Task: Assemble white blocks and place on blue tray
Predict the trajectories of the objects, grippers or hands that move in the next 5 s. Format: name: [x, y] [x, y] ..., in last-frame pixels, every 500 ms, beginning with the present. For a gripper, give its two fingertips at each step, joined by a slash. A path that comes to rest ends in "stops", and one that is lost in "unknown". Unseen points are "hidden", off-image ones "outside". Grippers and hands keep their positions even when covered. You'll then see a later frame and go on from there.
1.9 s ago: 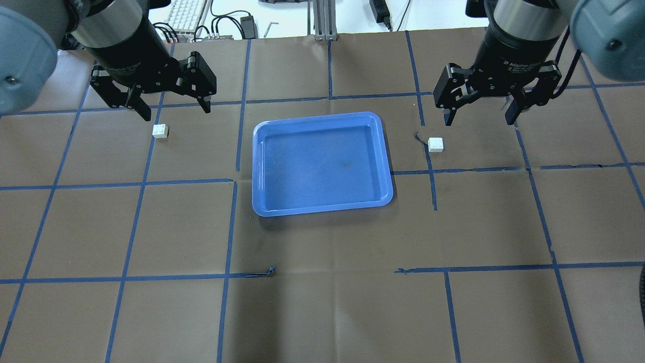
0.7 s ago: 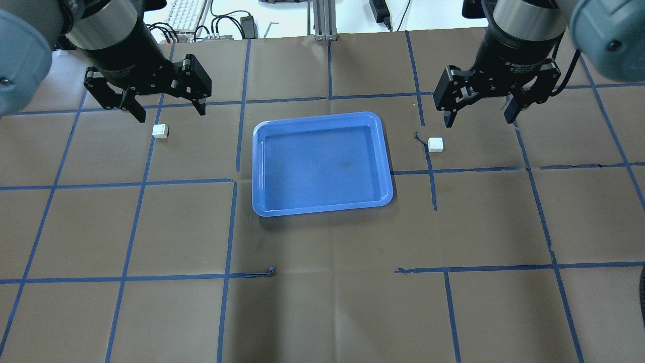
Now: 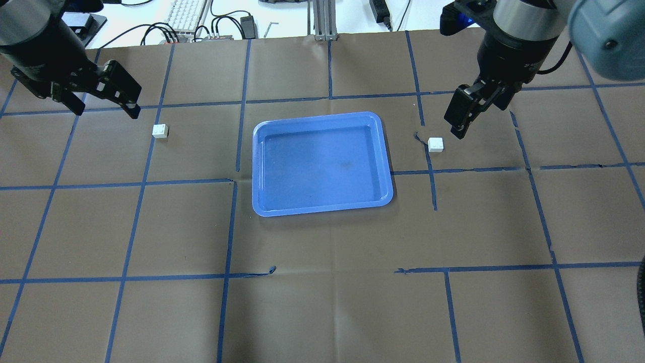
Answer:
small white block: [160, 131] [160, 131] [160, 131] [160, 131] [160, 131] [160, 131] [160, 131] [168, 122] [242, 123] [297, 143] [312, 162]
small white block: [435, 144] [435, 144] [435, 144] [435, 144] [435, 144] [435, 144] [435, 144] [435, 144] [435, 144] [436, 141] [442, 125]
robot's left gripper: [87, 113]/[137, 116] [81, 125]/[113, 142] [115, 118]/[128, 144] [140, 118]/[143, 145] [148, 122]/[148, 149] [156, 120]/[155, 147] [161, 123]/[160, 140] [167, 118]/[167, 129] [238, 110]/[238, 122] [307, 137]/[308, 149] [311, 157]/[312, 169]
robot's right gripper: [458, 133]/[497, 107] [472, 125]/[478, 85] [494, 117]/[479, 79] [474, 129]/[462, 97] [458, 145]/[451, 113] [451, 157]/[445, 127] [448, 161]/[442, 131] [446, 161]/[440, 132] [441, 156]/[437, 133] [439, 147]/[437, 135] [446, 128]/[444, 116]

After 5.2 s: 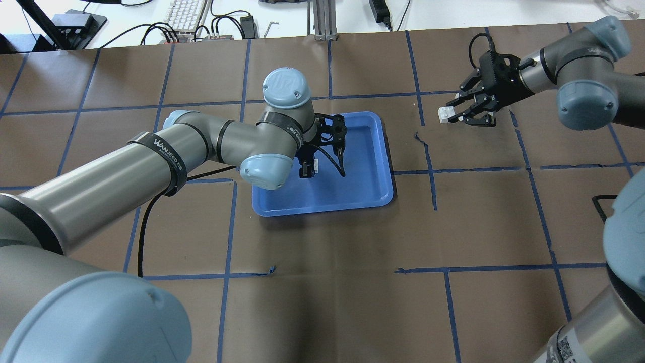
small white block: [446, 115] [443, 122] [423, 131] [389, 135] [359, 149] [336, 161] [330, 166] [327, 168] stops
robot's left gripper: [311, 160]/[311, 172] [310, 162]/[310, 177] [303, 147]/[303, 175] [269, 139]/[273, 168] [207, 145]/[226, 176] [171, 141]/[214, 158] [155, 139]/[209, 141] [145, 133]/[199, 130] [144, 129]/[198, 124] stops
robot's right gripper: [450, 120]/[449, 108] [447, 127]/[445, 114] [426, 136]/[425, 123] [391, 141]/[391, 128] [352, 153]/[352, 140] [337, 167]/[338, 154] [333, 172]/[333, 159] [329, 175]/[329, 163] stops

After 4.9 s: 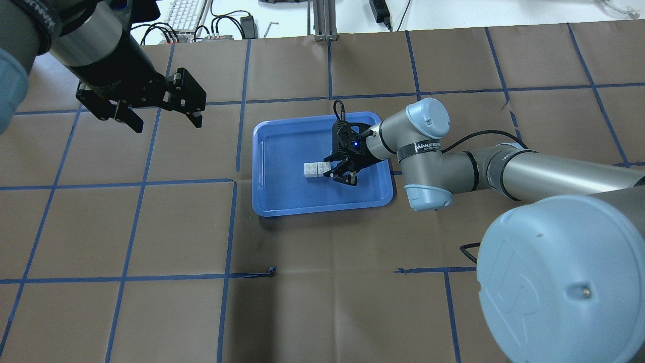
robot's right gripper: [327, 174]/[327, 162] [327, 174]/[327, 162] [327, 175]/[327, 161] [327, 175]/[327, 160] [330, 165]/[331, 141] [353, 148]/[360, 116] [392, 136]/[410, 108] [423, 130]/[455, 107] [455, 125]/[501, 114] [462, 117]/[517, 115] [447, 120]/[503, 119]

